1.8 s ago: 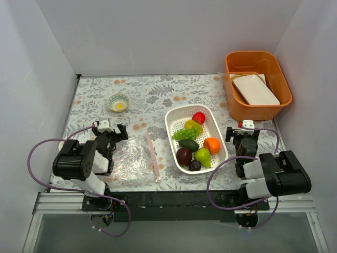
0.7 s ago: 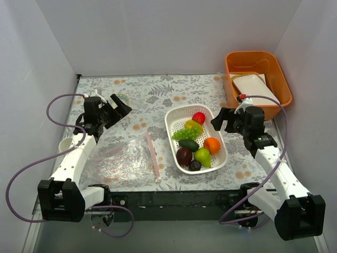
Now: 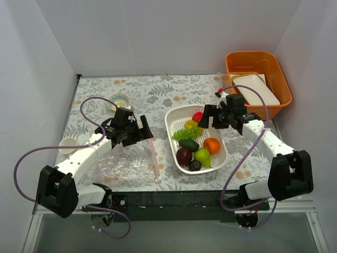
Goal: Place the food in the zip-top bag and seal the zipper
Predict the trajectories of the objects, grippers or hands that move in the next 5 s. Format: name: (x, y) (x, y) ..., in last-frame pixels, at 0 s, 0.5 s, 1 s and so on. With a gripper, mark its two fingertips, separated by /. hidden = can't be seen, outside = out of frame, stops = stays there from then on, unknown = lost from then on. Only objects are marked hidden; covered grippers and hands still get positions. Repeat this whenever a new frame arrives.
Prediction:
clear zip-top bag: (126, 161) (128, 161) (129, 160) (129, 160) (129, 160) (131, 156) (133, 151) (135, 148) (136, 146) (134, 138) (133, 135)
robot's left gripper: (136, 142)/(153, 136) (137, 145)/(155, 140) (142, 145)/(160, 143) (149, 147)/(159, 146) (153, 147)/(155, 147) (155, 142)/(156, 142) (157, 132)/(158, 132) (158, 131)/(159, 131) (159, 130)/(160, 130) (143, 113)/(144, 113) (142, 117)/(143, 117)
robot's right gripper: (198, 125)/(211, 125) (203, 122)/(218, 122) (201, 116)/(216, 116) (202, 117)/(217, 117) (203, 120)/(218, 119) (197, 123)/(210, 122) (176, 130)/(186, 128) (165, 131)/(172, 129) (162, 132)/(163, 132) (163, 124)/(163, 124) (163, 123)/(167, 122)

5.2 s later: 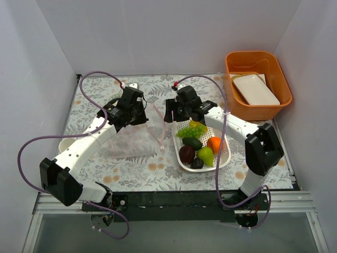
clear zip-top bag: (133, 135) (131, 136) (131, 137) (131, 137) (131, 137) (131, 137) (131, 137) (133, 136) (136, 134) (137, 127) (137, 124)
green grapes: (190, 132) (190, 132) (190, 132) (189, 132) (187, 129) (181, 121) (168, 122) (158, 127) (150, 140) (147, 133) (144, 130)
robot's left gripper: (144, 119)/(145, 119) (148, 120)/(149, 120) (149, 122)/(150, 122) (149, 124)/(150, 123) (149, 124)/(150, 123) (150, 123)/(151, 123) (151, 123)/(152, 123) (153, 122)/(154, 122) (152, 120)/(153, 120) (147, 115)/(148, 115) (145, 108)/(146, 108)
robot's right gripper: (165, 119)/(175, 118) (188, 127)/(202, 127) (192, 129)/(206, 132) (192, 130)/(197, 131) (192, 124)/(193, 124) (186, 115)/(187, 115) (171, 119)/(171, 119) (159, 124)/(160, 124) (152, 121)/(164, 118) (181, 117)/(197, 116) (185, 131)/(201, 130)

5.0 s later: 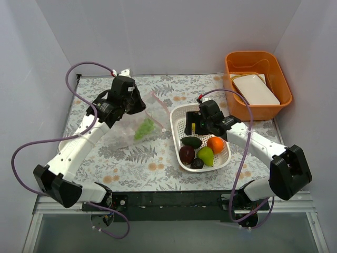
clear zip-top bag: (137, 123) (134, 130) (133, 132) (133, 132) (134, 132) (135, 130) (138, 128) stops
green grapes: (144, 129) (138, 139) (137, 142) (137, 142) (139, 142) (140, 141) stops
dark green avocado: (191, 142) (190, 142) (189, 141) (187, 132) (171, 132) (153, 127) (139, 127) (128, 129) stops
robot's left gripper: (144, 106)/(145, 105) (148, 121)/(149, 121) (149, 120)/(150, 120) (149, 120)/(150, 120) (151, 119)/(152, 119) (153, 117)/(154, 116) (149, 112)/(150, 111) (146, 109)/(147, 108) (148, 110)/(148, 109) stops
robot's right gripper: (185, 131)/(201, 130) (185, 142)/(199, 139) (185, 144)/(196, 140) (183, 134)/(194, 131) (167, 134)/(177, 132) (149, 130)/(159, 128) (160, 122)/(174, 118) (181, 140)/(197, 138) (182, 151)/(195, 148) (181, 151)/(193, 149) (179, 149)/(191, 147)

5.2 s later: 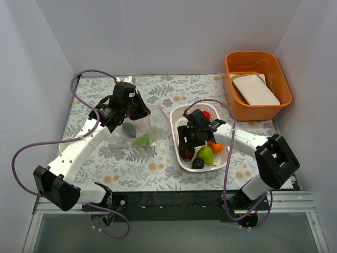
green grapes: (142, 140) (142, 140) (142, 141) (143, 141) (143, 141) (143, 141) (142, 139) (137, 139) (132, 140) stops
dark red apple: (186, 153) (189, 144) (187, 139) (185, 133) (175, 131) (163, 129) (157, 127) (150, 127) (146, 132) stops
robot's left gripper: (149, 112)/(150, 111) (149, 112)/(150, 111) (149, 112)/(150, 112) (150, 112)/(151, 112) (151, 113)/(152, 112) (152, 114)/(153, 114) (150, 112)/(151, 112) (138, 102)/(139, 101) (145, 108)/(146, 107) (148, 110)/(149, 109) (148, 110)/(149, 110)
robot's right gripper: (180, 148)/(192, 146) (181, 141)/(195, 138) (185, 143)/(196, 141) (179, 128)/(191, 126) (166, 124)/(177, 122) (153, 120)/(164, 118) (154, 116)/(169, 113) (189, 119)/(206, 118) (194, 126)/(210, 123) (191, 127)/(201, 124) (187, 130)/(200, 126)

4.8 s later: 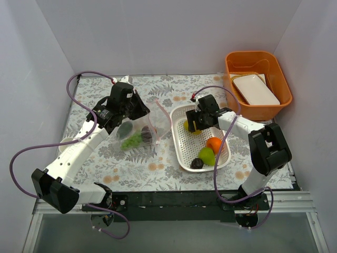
yellow starfruit: (193, 128) (193, 127) (192, 128) (186, 124) (187, 123) (170, 122) (159, 122) (155, 125) (152, 127) stops
robot's left gripper: (148, 110)/(149, 110) (148, 110)/(149, 110) (148, 110)/(149, 110) (148, 111)/(149, 111) (148, 112)/(149, 111) (149, 112)/(150, 111) (151, 112)/(152, 112) (147, 111)/(148, 111) (136, 104)/(137, 104) (144, 109)/(145, 108) (146, 110)/(147, 110)
robot's right gripper: (189, 130)/(200, 126) (185, 126)/(197, 121) (186, 128)/(195, 124) (187, 126)/(190, 125) (189, 127)/(192, 126) (178, 124)/(182, 123) (159, 125)/(162, 123) (152, 120)/(162, 115) (180, 107)/(197, 105) (195, 116)/(210, 116) (194, 116)/(208, 116)

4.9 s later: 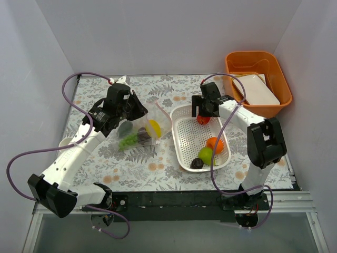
yellow starfruit: (153, 129) (154, 130) (154, 130) (154, 130) (155, 130) (155, 131) (156, 131) (155, 131) (152, 131) (145, 125) (147, 127)
bright red round fruit: (203, 118) (202, 118) (202, 119) (200, 123) (198, 123) (191, 123) (177, 122) (162, 122) (159, 126) (153, 121) (156, 122)
robot's left gripper: (146, 110)/(147, 110) (147, 111)/(148, 110) (148, 111)/(148, 111) (148, 112)/(149, 111) (150, 112)/(150, 111) (150, 112)/(151, 112) (151, 113)/(152, 113) (152, 114)/(153, 113) (147, 108)/(148, 107) (133, 98)/(134, 98) (137, 100)/(137, 100)
robot's right gripper: (194, 115)/(208, 115) (196, 116)/(209, 115) (197, 117)/(207, 117) (196, 121)/(206, 121) (194, 121)/(204, 120) (190, 119)/(199, 118) (175, 123)/(184, 122) (159, 123)/(168, 120) (148, 120)/(160, 115) (164, 110)/(178, 105) (165, 117)/(170, 116)

